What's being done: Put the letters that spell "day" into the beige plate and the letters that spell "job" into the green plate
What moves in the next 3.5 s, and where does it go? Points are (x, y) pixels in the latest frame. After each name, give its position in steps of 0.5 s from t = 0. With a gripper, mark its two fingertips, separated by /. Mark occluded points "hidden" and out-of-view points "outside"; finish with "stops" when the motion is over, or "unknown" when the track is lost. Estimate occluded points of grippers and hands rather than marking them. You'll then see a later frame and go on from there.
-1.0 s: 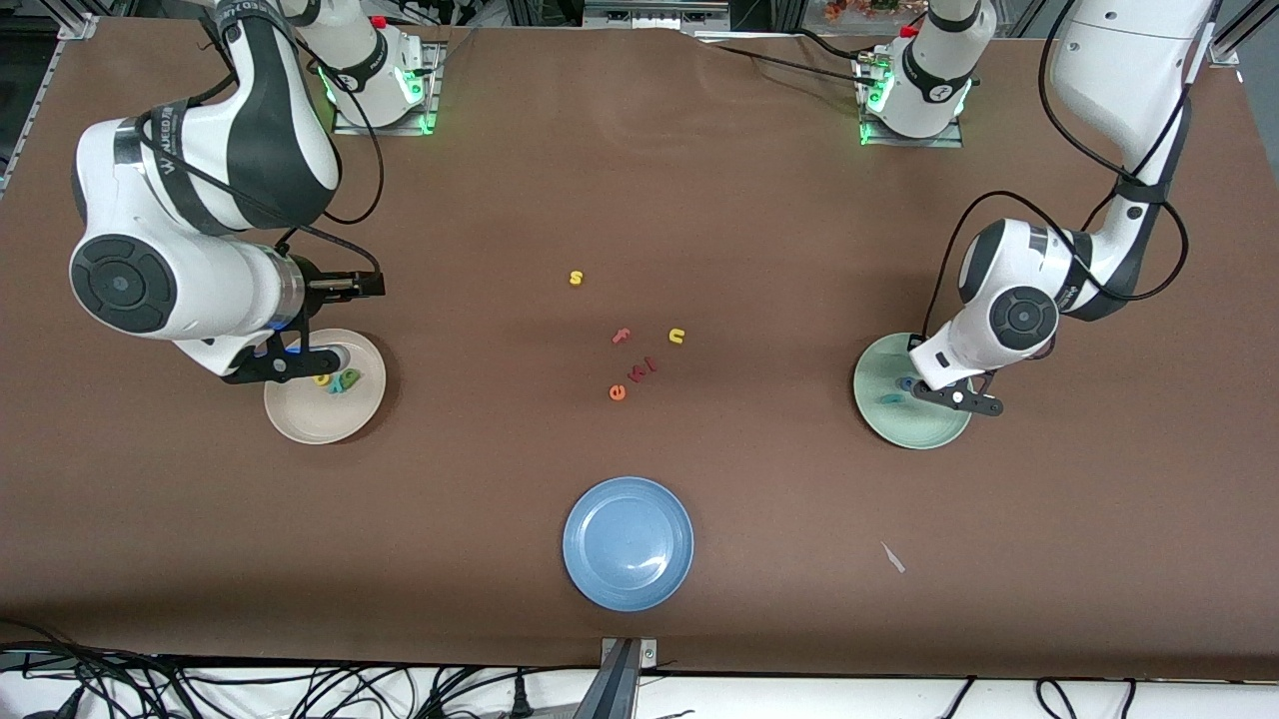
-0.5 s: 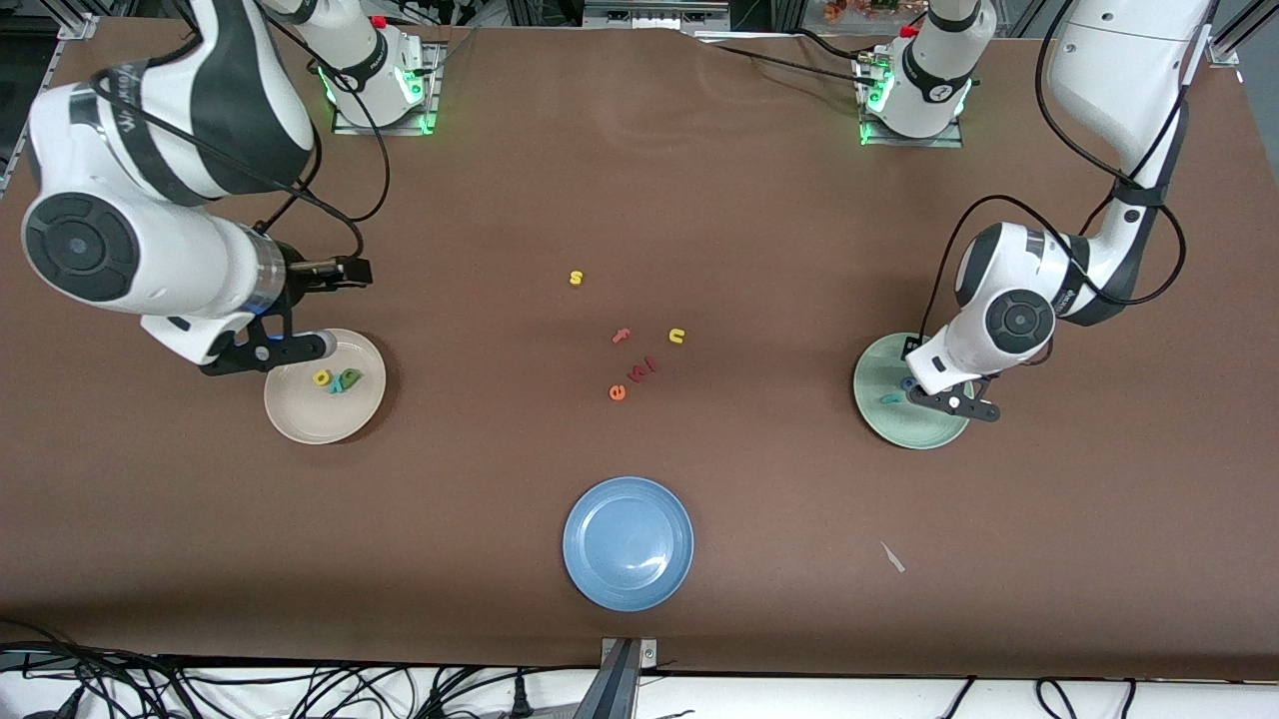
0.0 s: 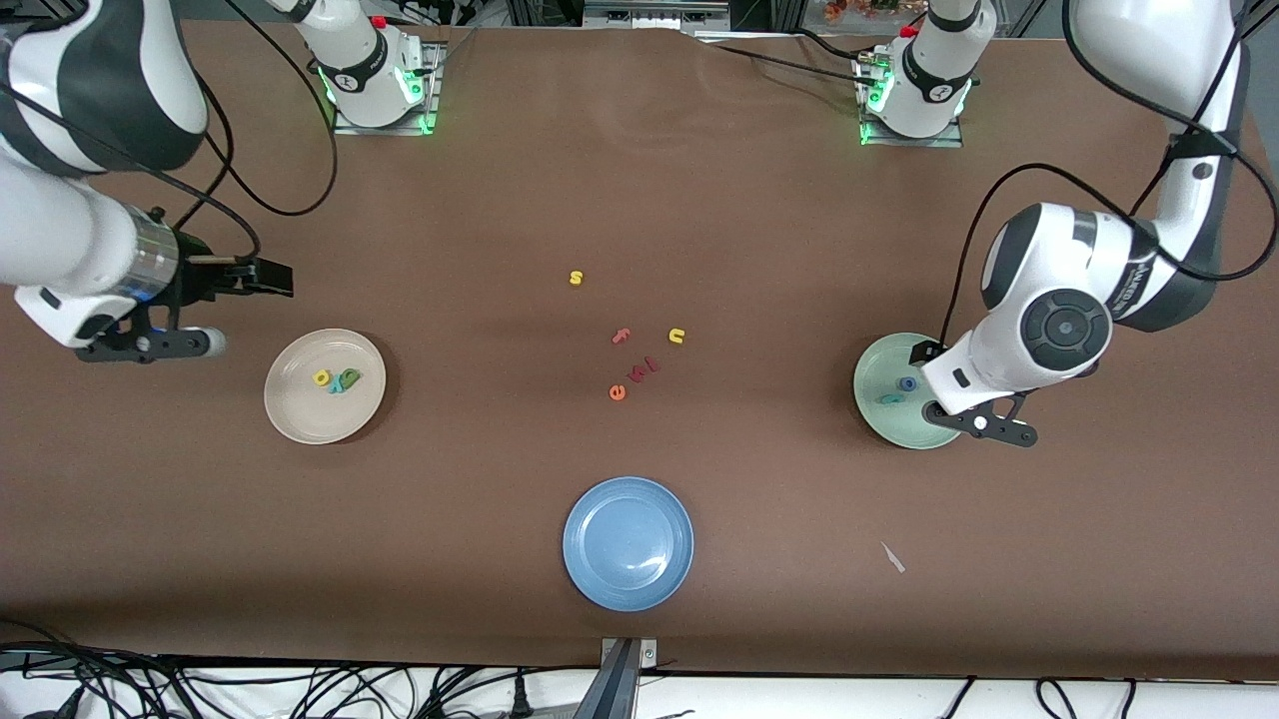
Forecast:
robot's left gripper: (923, 362)/(985, 377) (936, 346)/(1003, 360) (989, 302)/(1068, 315) (1018, 245)/(1096, 256) (1030, 240)/(1111, 249) stops
robot's right gripper: (218, 293)/(289, 289) (181, 248)/(256, 247) (152, 261)/(228, 256) (147, 244)/(224, 239) (145, 228)/(223, 224) (142, 228)/(220, 223) (128, 236)/(206, 231) (130, 237)/(208, 231)

